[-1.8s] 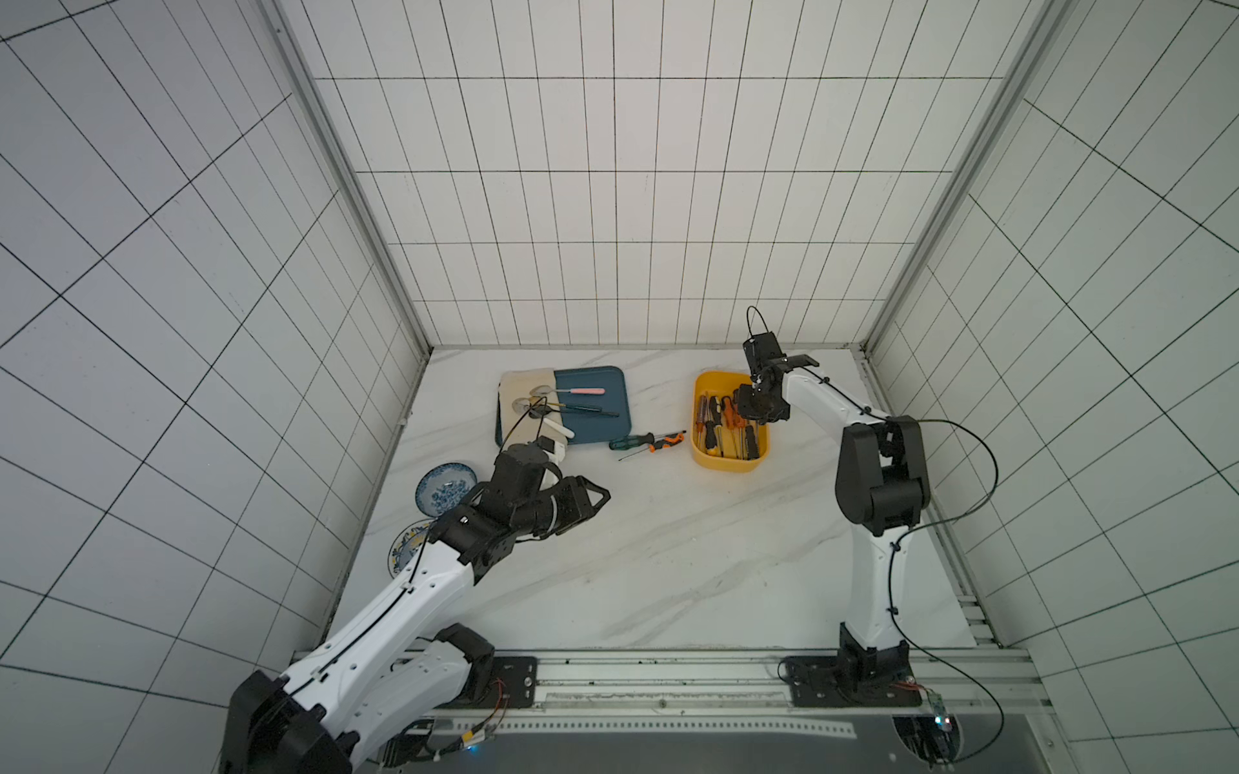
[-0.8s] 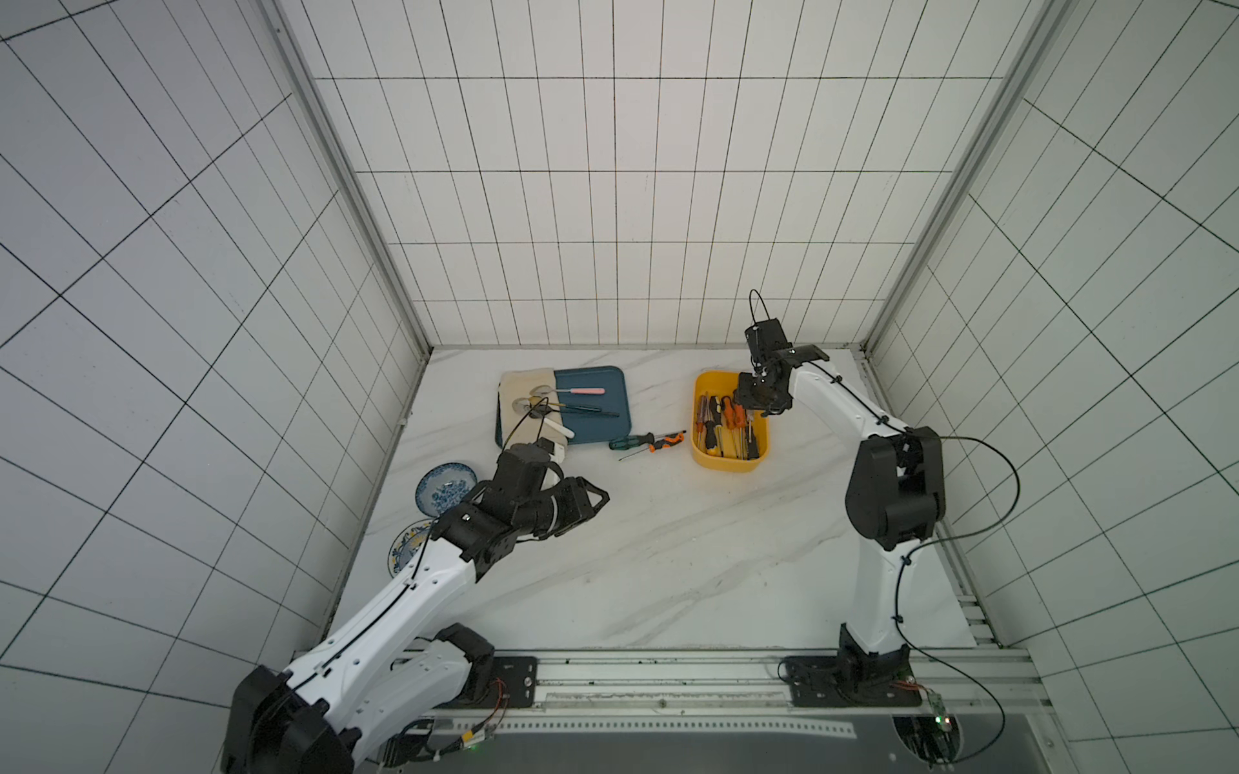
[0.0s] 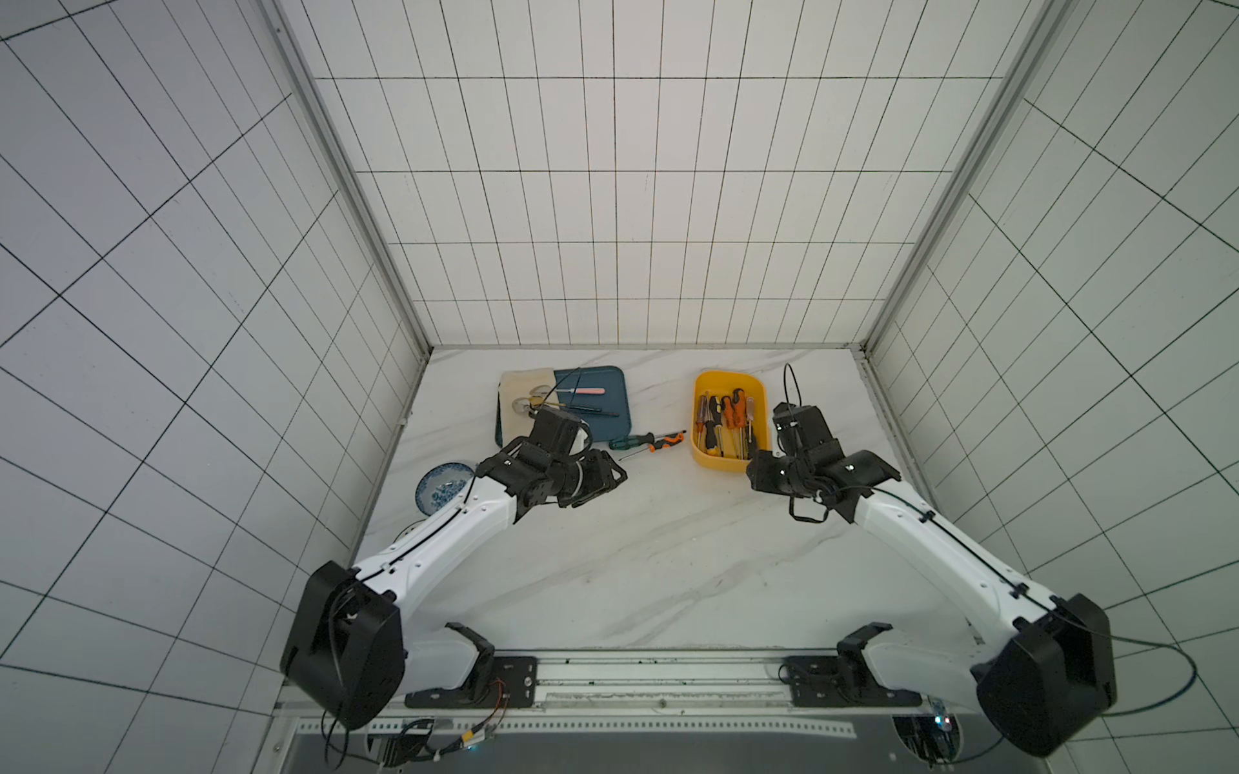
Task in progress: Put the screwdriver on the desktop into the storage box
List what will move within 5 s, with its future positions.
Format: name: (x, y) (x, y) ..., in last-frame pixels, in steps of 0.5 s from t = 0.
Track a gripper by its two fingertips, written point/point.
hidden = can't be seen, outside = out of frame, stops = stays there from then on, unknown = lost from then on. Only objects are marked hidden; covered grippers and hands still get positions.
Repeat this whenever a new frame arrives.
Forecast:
robot's left gripper: (605, 486)/(626, 476) (619, 463)/(644, 454) (616, 443)/(644, 442) (619, 431)/(644, 434) (620, 436)/(645, 439) (622, 438)/(642, 441) (617, 442)/(638, 446) (624, 450)/(643, 454) (625, 451)/(640, 454) (629, 452)/(642, 455) (633, 434)/(646, 435)
robot's right gripper: (748, 470)/(763, 473) (756, 503)/(772, 506) (756, 502)/(772, 505) (758, 505)/(773, 508) (758, 505)/(774, 509) (758, 506)/(774, 510) (757, 508)/(773, 512) (757, 510)/(773, 515) (757, 510)/(772, 515) (756, 510)/(772, 515) (741, 502)/(762, 508)

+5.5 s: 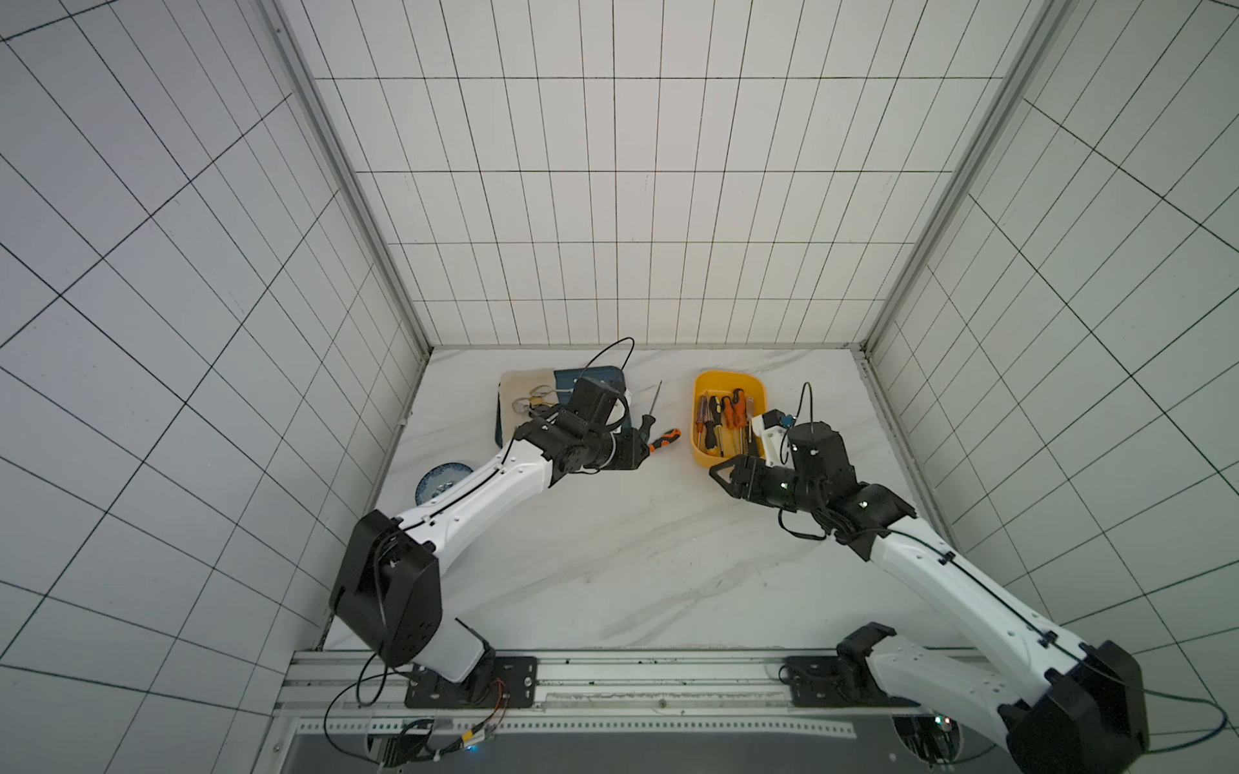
green and black screwdriver: (648, 420) (664, 433) (679, 447) (683, 451) (685, 455) (702, 446) (721, 432) (734, 422) (735, 420) (729, 423) (724, 426)
robot's left gripper: (634, 453)/(648, 453) (652, 469)/(665, 470) (674, 473)/(685, 474) (677, 473)/(689, 474) (670, 472)/(689, 473) (624, 483)/(646, 483) (594, 497)/(618, 495) (588, 504)/(613, 500) stops
robot's right gripper: (710, 471)/(728, 477) (685, 452)/(697, 458) (676, 446)/(684, 453) (676, 447)/(680, 449) (676, 453)/(681, 456) (698, 438)/(704, 442) (723, 418)/(732, 423) (734, 409)/(743, 412) (737, 424)/(746, 427) (736, 415)/(751, 420) (740, 409)/(756, 415)

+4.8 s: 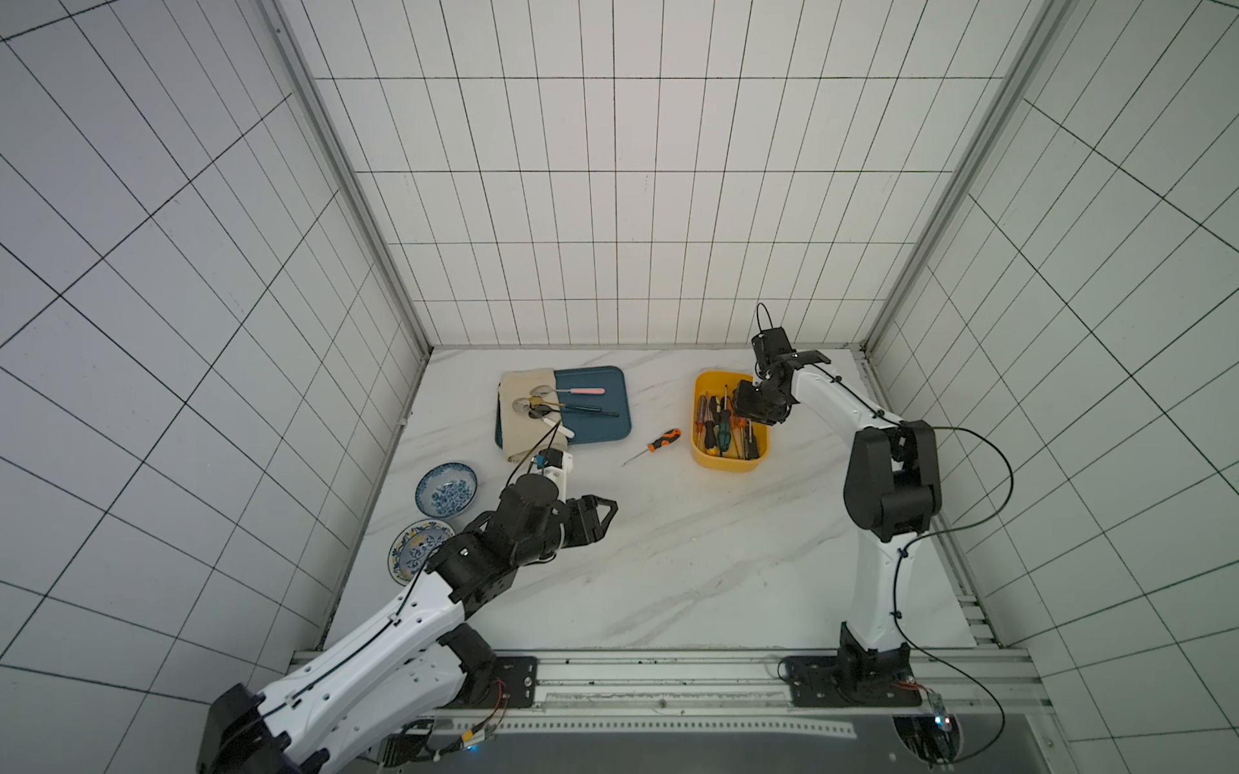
robot's left gripper: (592, 510)/(616, 506) (592, 513)/(617, 508) (605, 490)/(631, 486) (631, 465)/(655, 463) (643, 443)/(663, 443) (647, 438)/(666, 440) (651, 446)/(666, 447) (655, 448)/(669, 451) (655, 448)/(665, 452) (656, 448)/(663, 451) (654, 436)/(662, 438)
robot's right gripper: (737, 413)/(753, 417) (740, 412)/(757, 418) (741, 449)/(759, 455) (749, 489)/(767, 496) (754, 511)/(772, 518) stops

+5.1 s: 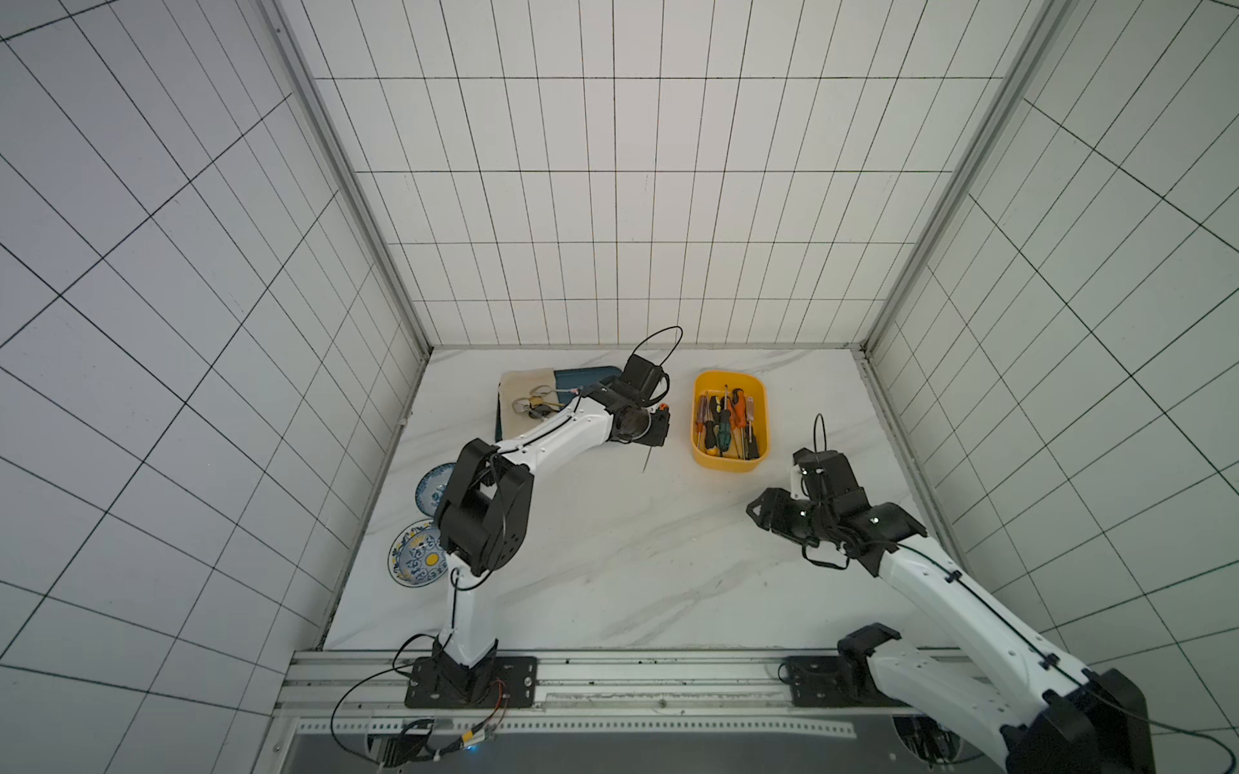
orange and black screwdriver: (656, 435) (656, 449) (674, 464) (689, 474) (694, 472) (695, 469) (707, 453) (724, 422) (721, 418) stops
robot's left gripper: (655, 433)/(663, 434) (655, 446)/(662, 447) (675, 461)/(682, 462) (690, 466)/(697, 467) (695, 470)/(702, 472) (688, 469)/(700, 471) (640, 473)/(656, 473) (603, 500)/(620, 499) (598, 511)/(615, 509) stops
robot's right gripper: (747, 510)/(767, 519) (723, 471)/(739, 479) (696, 458)/(709, 465) (690, 452)/(702, 459) (692, 451)/(699, 455) (691, 448)/(697, 453) (705, 433)/(712, 438) (723, 400)/(732, 406) (723, 387)/(732, 392) (715, 404)/(725, 408) (705, 405)/(718, 410)

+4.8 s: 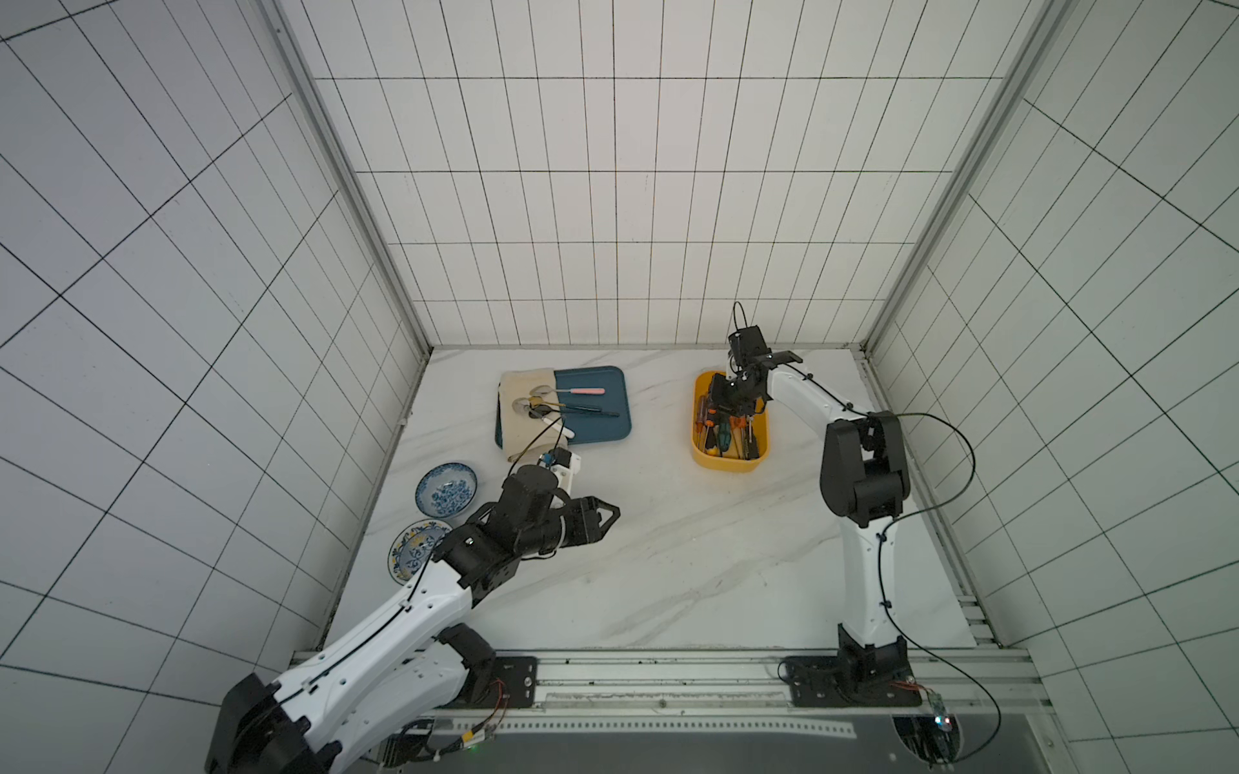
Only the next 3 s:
robot's left gripper: (601, 515)/(619, 512) (601, 515)/(619, 512) (588, 513)/(625, 505) (543, 454)/(588, 439) (450, 459)/(498, 439) (458, 453)/(504, 440) (457, 446)/(502, 433)
robot's right gripper: (708, 404)/(718, 408) (703, 405)/(719, 410) (703, 396)/(728, 404) (741, 391)/(786, 403) (814, 435)/(866, 448) (807, 443)/(857, 450) (825, 448)/(873, 462)

